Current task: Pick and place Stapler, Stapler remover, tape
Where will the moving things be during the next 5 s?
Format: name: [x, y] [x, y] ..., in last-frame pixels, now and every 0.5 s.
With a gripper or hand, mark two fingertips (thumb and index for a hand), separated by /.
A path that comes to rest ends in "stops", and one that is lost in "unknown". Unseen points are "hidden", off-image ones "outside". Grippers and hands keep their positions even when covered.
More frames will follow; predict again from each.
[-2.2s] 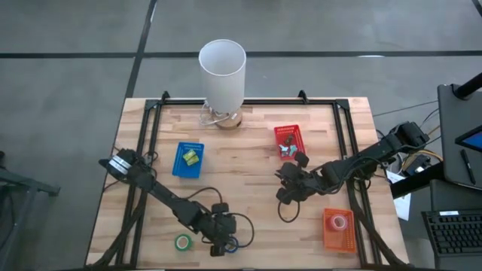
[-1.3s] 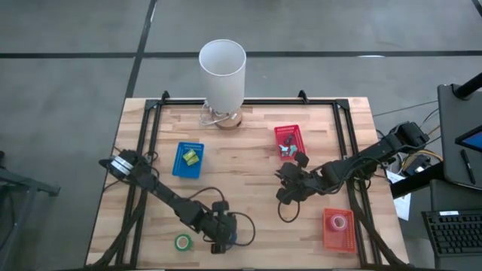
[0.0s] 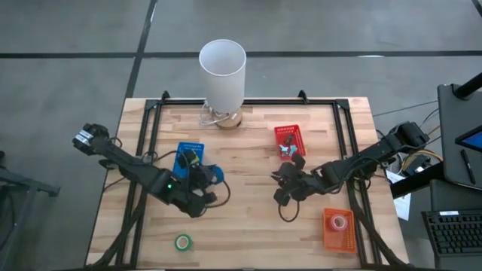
blue tape roll: [215, 175] [230, 171] [235, 174] [239, 177] [243, 176] [255, 178] [299, 209] hidden hidden hidden hidden
robot's left gripper: [215, 164]/[216, 167] [228, 161]/[231, 163] [233, 165]/[235, 167] [235, 167]/[237, 169] [237, 169]/[240, 173] [237, 171]/[242, 178] stops
robot's right gripper: [272, 176]/[273, 174] [252, 187]/[253, 184] [243, 191]/[247, 179] [240, 187]/[245, 173] [241, 184]/[244, 177] [254, 183]/[256, 178] [300, 212]/[300, 207] [333, 238]/[335, 234] [343, 242]/[347, 239] [345, 237]/[349, 234] [338, 240]/[346, 233]

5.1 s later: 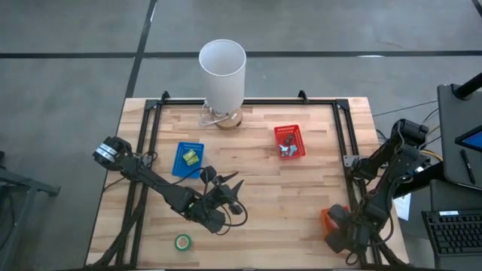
green tape roll: [183, 242] [183, 242] [183, 242] [183, 242] [183, 242] [183, 242] [183, 242] [183, 242] [191, 237] [213, 224] [234, 210]
robot's left gripper: [237, 172]/[242, 179] [237, 171]/[242, 178] [237, 171]/[242, 178] [237, 174]/[242, 182] [238, 177]/[242, 185] [227, 194]/[229, 202] [192, 216]/[194, 224] [176, 228]/[179, 236] [178, 231]/[181, 239] [192, 231]/[193, 233] [234, 202]/[235, 206]
robot's right gripper: [336, 241]/[344, 234] [336, 244]/[342, 238] [342, 247]/[345, 243] [341, 247]/[342, 243] [341, 245]/[341, 245] [343, 238]/[343, 238] [323, 227]/[323, 227] [312, 224]/[312, 224] [311, 222]/[311, 222] [303, 215]/[303, 215] [288, 218]/[288, 218]

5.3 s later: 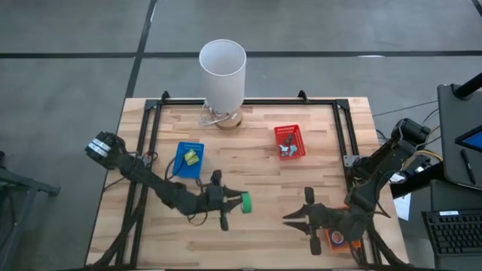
green tape roll: [246, 202] [251, 201] [251, 201] [250, 202] [249, 202] [250, 203] [250, 204] [256, 197] [264, 187] [291, 214] hidden
human hand: outside outside outside outside outside outside outside outside [33, 65]/[41, 67] [25, 54]/[34, 56] [38, 127]/[47, 127]
robot's right gripper: [283, 222]/[283, 218] [278, 225]/[277, 211] [261, 225]/[260, 211] [249, 223]/[250, 209] [251, 219]/[252, 206] [252, 217]/[253, 204] [249, 215]/[250, 204] [250, 211]/[250, 210] [263, 198]/[263, 196] [290, 220]/[290, 219] [332, 245]/[333, 244]

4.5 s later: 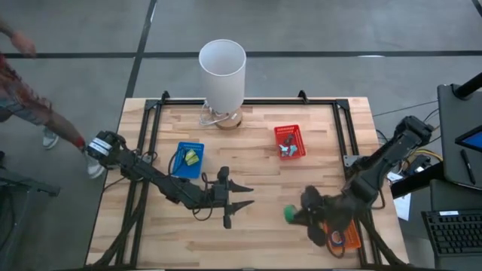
human hand: [25, 54]/[34, 56] [38, 127]/[47, 127] [29, 220]/[39, 214] outside outside outside outside outside outside outside outside
robot's right gripper: [290, 220]/[290, 219] [332, 245]/[333, 244] [340, 241]/[341, 240] [337, 242]/[338, 241] [336, 242]/[337, 241] [336, 240]/[341, 234] [336, 238]/[341, 232] [341, 239]/[342, 238] [341, 242]/[342, 241] [338, 242]/[339, 240] [341, 238]/[346, 233]

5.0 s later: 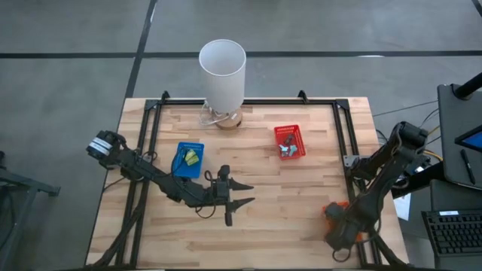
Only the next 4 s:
robot's left gripper: [253, 187]/[255, 197] [253, 187]/[254, 197] [242, 203]/[242, 204] [214, 181]/[214, 181] [197, 173]/[197, 173] [192, 170]/[191, 171] stops
robot's right gripper: [341, 238]/[346, 233] [312, 214]/[314, 210] [281, 206]/[281, 206] [292, 189]/[292, 189] [296, 166]/[296, 166] [301, 166]/[301, 166] [306, 170]/[306, 170] stops

